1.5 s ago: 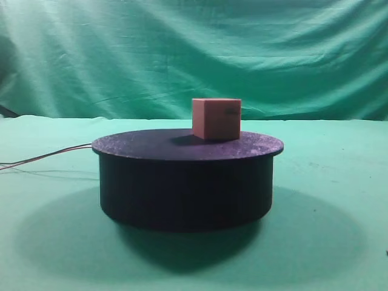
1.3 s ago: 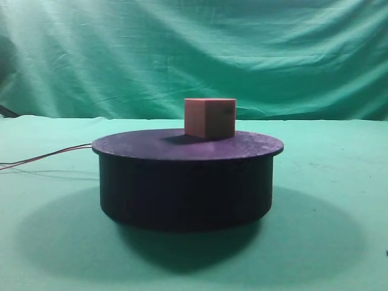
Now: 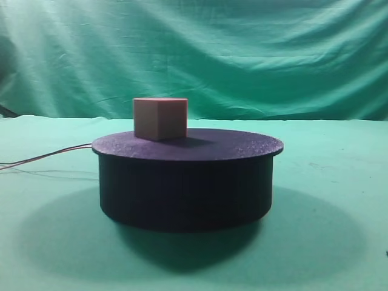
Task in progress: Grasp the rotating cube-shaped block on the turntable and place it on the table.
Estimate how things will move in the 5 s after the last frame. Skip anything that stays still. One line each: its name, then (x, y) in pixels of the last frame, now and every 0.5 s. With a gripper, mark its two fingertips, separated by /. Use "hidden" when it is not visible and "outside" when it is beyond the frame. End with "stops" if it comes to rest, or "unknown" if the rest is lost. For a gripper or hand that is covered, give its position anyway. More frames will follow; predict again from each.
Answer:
pink cube block: (160, 119) (153, 121) (166, 124) (187, 122) (211, 119) (249, 120) (345, 135) (382, 172) (381, 192) stops
black robot gripper: outside outside (339, 27)/(358, 33) (303, 55)/(327, 60) (254, 92)/(286, 97) (236, 125)/(270, 128) (337, 141)/(354, 139) (365, 123)/(379, 119) outside outside outside

